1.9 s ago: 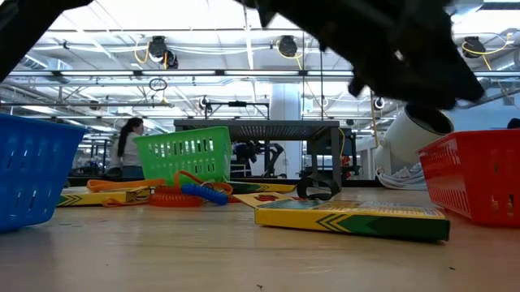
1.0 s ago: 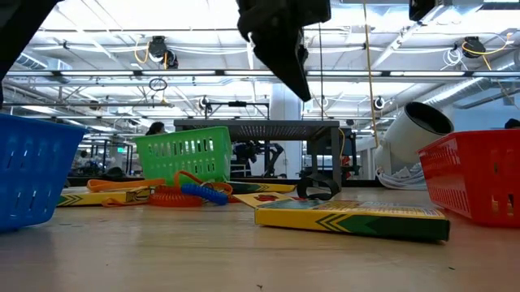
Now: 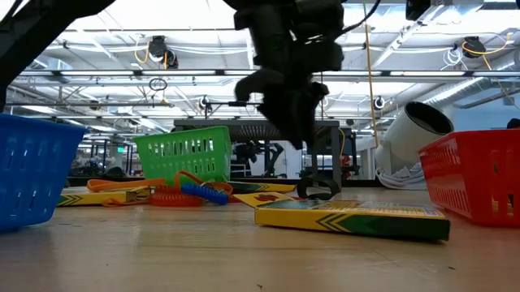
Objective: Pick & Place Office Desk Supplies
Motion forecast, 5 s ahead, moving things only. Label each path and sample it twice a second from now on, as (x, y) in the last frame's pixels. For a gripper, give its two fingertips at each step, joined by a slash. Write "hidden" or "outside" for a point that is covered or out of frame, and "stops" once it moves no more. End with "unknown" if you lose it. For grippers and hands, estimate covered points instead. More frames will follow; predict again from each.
black wristwatch: (318, 188) (318, 188) (318, 188) (318, 188) (318, 188) (322, 182) (327, 168) (332, 152) (347, 140) (422, 62) (477, 48)
robot's left gripper: (315, 144)/(304, 148) (336, 151)/(326, 154) (325, 157)/(315, 159) (324, 165)/(314, 167) (316, 196)/(306, 198) (312, 196)/(311, 197) (322, 193)/(321, 193) (332, 164)/(332, 164) (352, 144)/(352, 144) (415, 57)/(415, 57) (499, 18)/(499, 18)

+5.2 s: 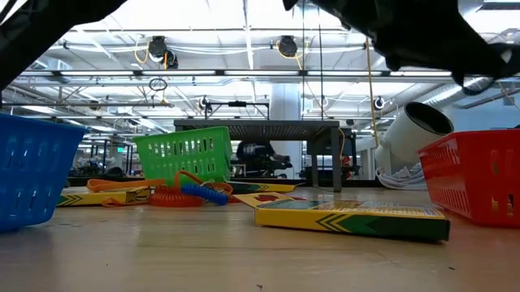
black wristwatch: (487, 70) (504, 105) (505, 121) (503, 153) (501, 185) (500, 198) stops
robot's left gripper: (506, 60)/(506, 60) outside outside (496, 119)/(518, 116) (492, 118)/(518, 113) outside outside outside outside (171, 10)/outside (152, 31)/(141, 14)
robot's right gripper: outside outside outside outside outside outside outside outside outside outside outside/(290, 21)

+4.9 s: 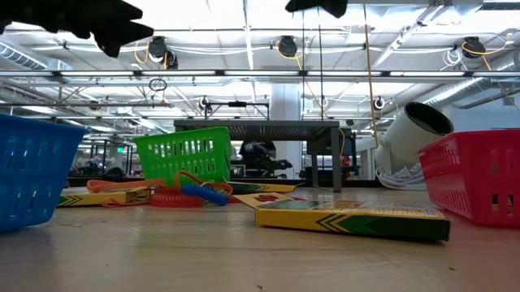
robot's left gripper: (154, 28)/(142, 11) (144, 27)/(128, 11) (141, 32)/(125, 16) (143, 37)/(131, 20) (145, 40)/(136, 24) (144, 45)/(135, 29) (144, 45)/(134, 29) (143, 48)/(133, 32) (141, 47)/(130, 30) (139, 54)/(126, 36) (137, 54)/(123, 35)
robot's right gripper: outside/(287, 7) (289, 55)/(299, 82) (303, 119)/(315, 137) (315, 127)/(310, 140) (336, 155)/(310, 155) (348, 177)/(322, 175) (325, 178)/(312, 175) (322, 203)/(316, 196) (318, 207)/(315, 200) (282, 204)/(288, 200) (280, 210)/(285, 210)

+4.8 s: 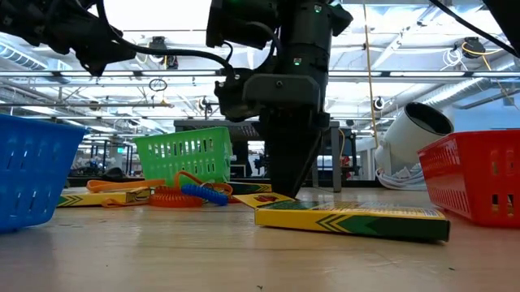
thin red cable: (284, 200) (284, 200) (284, 198) (281, 170) (253, 134) (238, 56) (240, 20) hidden hidden hidden (420, 30)
red loop band: hidden hidden hidden (292, 175) (244, 155) (226, 160) (177, 195) (187, 203) (197, 210) stops
robot's left gripper: (137, 53)/(123, 35) (137, 55)/(123, 36) (137, 55)/(123, 36) (136, 56)/(123, 37) (136, 56)/(123, 36) (138, 48)/(125, 27) (139, 47)/(126, 25) (139, 45)/(126, 23) (138, 25)/(121, 1) (138, 25)/outside (144, 27)/(132, 2)
robot's right gripper: (278, 208)/(284, 206) (282, 211)/(286, 210) (288, 212)/(288, 212) (270, 149)/(270, 149) (254, 93)/(254, 93) outside outside outside outside outside outside

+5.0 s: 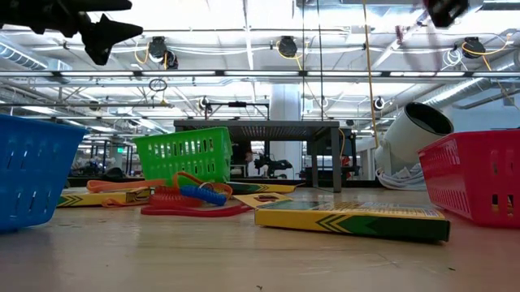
thin red cable: (416, 28) (479, 53) (510, 101) (514, 122) (513, 135) (512, 137) (510, 140) (506, 144) (500, 148) hidden hidden
robot's right gripper: outside outside outside outside outside outside/(511, 125) outside/(506, 123) (518, 106)/(493, 134) outside/(497, 108) outside/(500, 128) (502, 12)/(472, 48)

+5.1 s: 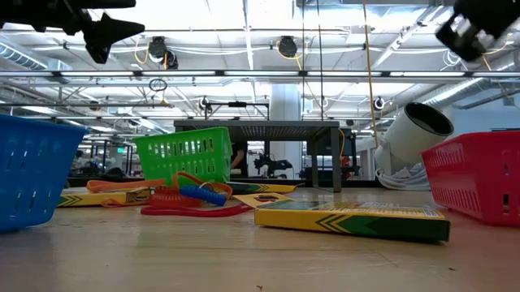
robot's left gripper: (146, 25)/(136, 0) (145, 22)/outside (145, 22)/outside (145, 22)/outside (145, 21)/outside (145, 17)/outside (144, 13)/outside stops
robot's right gripper: outside/(463, 9) outside outside (263, 11)/(261, 26) (237, 26)/(236, 40) (198, 59)/(199, 69) (191, 93)/(195, 101) (207, 131)/(211, 135) (211, 140)/(216, 145) (203, 137)/(206, 140) (202, 155)/(202, 155)

